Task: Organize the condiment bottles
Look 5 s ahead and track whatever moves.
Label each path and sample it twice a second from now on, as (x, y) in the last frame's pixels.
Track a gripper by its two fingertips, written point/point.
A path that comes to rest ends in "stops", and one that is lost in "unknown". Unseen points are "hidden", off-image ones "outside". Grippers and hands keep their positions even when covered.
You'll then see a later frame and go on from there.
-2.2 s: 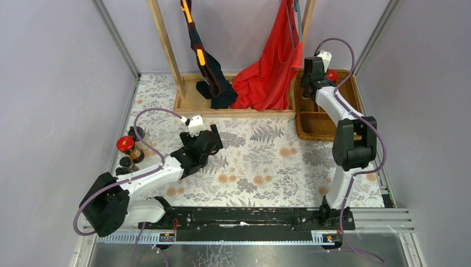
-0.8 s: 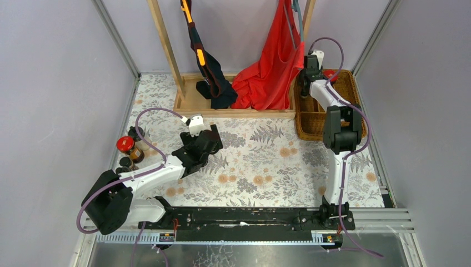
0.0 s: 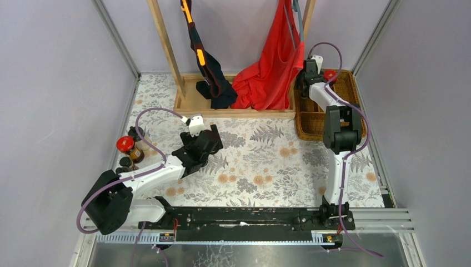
left gripper: (183, 133)/(214, 125) (183, 133)/(214, 125) (183, 133)/(214, 125) (183, 133)/(214, 125) (182, 133)/(213, 125) (178, 133)/(209, 122) (167, 133)/(199, 117) (152, 135)/(183, 113) (139, 134)/(168, 110) (126, 136)/(153, 114) (113, 143)/(138, 122)
right gripper: (301, 83)/(313, 83) (299, 83)/(315, 83) (297, 84)/(316, 83) (299, 85)/(316, 83) (296, 103)/(309, 99) (288, 129)/(300, 134) (287, 139)/(301, 144) (286, 142)/(299, 147) (285, 143)/(298, 147) stops

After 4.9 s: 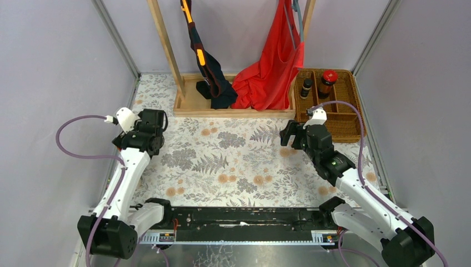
left gripper: (114, 142)/(138, 122) (109, 145)/(132, 125) (113, 137)/(135, 120) (113, 132)/(135, 120) (113, 130)/(135, 120) (111, 130)/(133, 119) (108, 134)/(130, 124) (104, 139)/(127, 128) (100, 145)/(124, 134) (101, 149)/(125, 137) (101, 151)/(126, 139)

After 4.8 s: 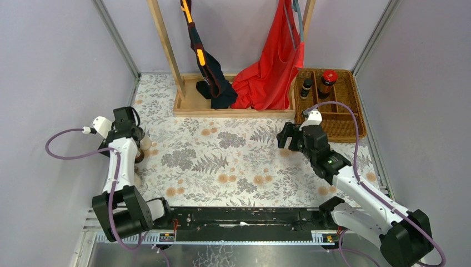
red-lidded sauce jar: (130, 149) (130, 149) (130, 149) (130, 149) (130, 149) (130, 149) (130, 149) (133, 149) (142, 148) (154, 146) (175, 140)
left gripper: (101, 151)/(126, 139) (101, 150)/(127, 140) (101, 149)/(128, 140) (101, 147)/(129, 140) (108, 146)/(131, 141) (115, 146)/(132, 141) (116, 146)/(133, 141) (119, 146)/(136, 141) (128, 145)/(145, 140) (141, 142)/(158, 138) (164, 134)/(181, 135)

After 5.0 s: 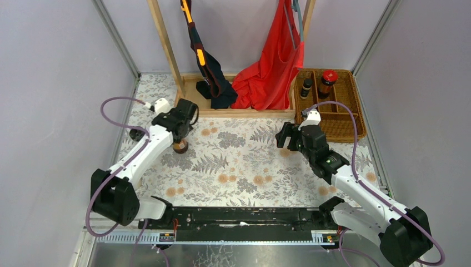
red-lidded sauce jar: (177, 139) (209, 132) (234, 137) (239, 139) stops
left gripper: (166, 133)/(183, 134) (200, 123)/(216, 128) (230, 125)/(237, 139) (235, 126)/(243, 140) (237, 128)/(244, 142) (237, 129)/(244, 143) (236, 128)/(245, 144) (234, 123)/(247, 144) (212, 118)/(230, 136) (166, 125)/(200, 108) (167, 132)/(198, 115)
right gripper: (278, 146)/(292, 150) (278, 146)/(292, 150) (278, 146)/(292, 150) (278, 146)/(292, 150) (278, 146)/(292, 150) (278, 146)/(292, 150) (278, 146)/(292, 150) (278, 146)/(292, 150) (276, 145)/(290, 148) (263, 138)/(278, 139) (244, 141)/(259, 140)

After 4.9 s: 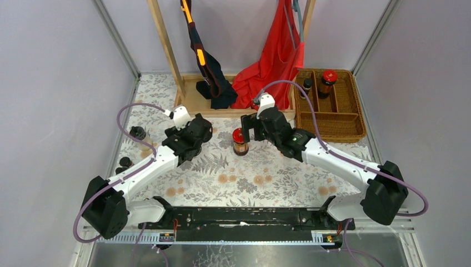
red-lidded sauce jar: (241, 142) (241, 142) (241, 142) (241, 142) (241, 142) (241, 142) (244, 142) (258, 136) (287, 129) (314, 124) (328, 110)
right gripper: (245, 140)/(260, 139) (240, 142)/(255, 141) (235, 143)/(250, 143) (233, 147)/(249, 142) (232, 150)/(249, 141) (234, 148)/(248, 140) (238, 148)/(251, 140) (252, 142)/(265, 135) (280, 133)/(295, 127) (306, 122)/(323, 119) (321, 104)/(338, 104)

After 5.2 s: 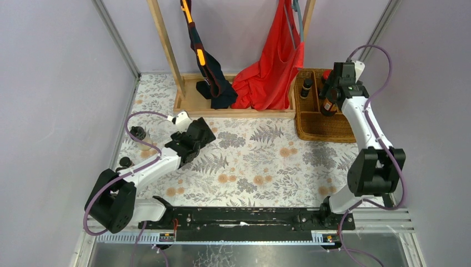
left gripper: (172, 136)/(202, 118) (172, 136)/(203, 118) (173, 136)/(203, 119) (173, 136)/(203, 119) (174, 136)/(204, 119) (174, 136)/(204, 119) (174, 136)/(204, 119) (171, 136)/(201, 118) (164, 133)/(194, 112) (156, 131)/(187, 107) (136, 132)/(163, 111)
right gripper: (325, 95)/(341, 96) (323, 92)/(340, 93) (322, 91)/(339, 92) (322, 91)/(339, 92) (322, 91)/(339, 92) (320, 90)/(339, 92) (318, 86)/(338, 91) (311, 90)/(330, 98) (299, 111)/(315, 117) (286, 131)/(301, 135) (283, 134)/(297, 138)

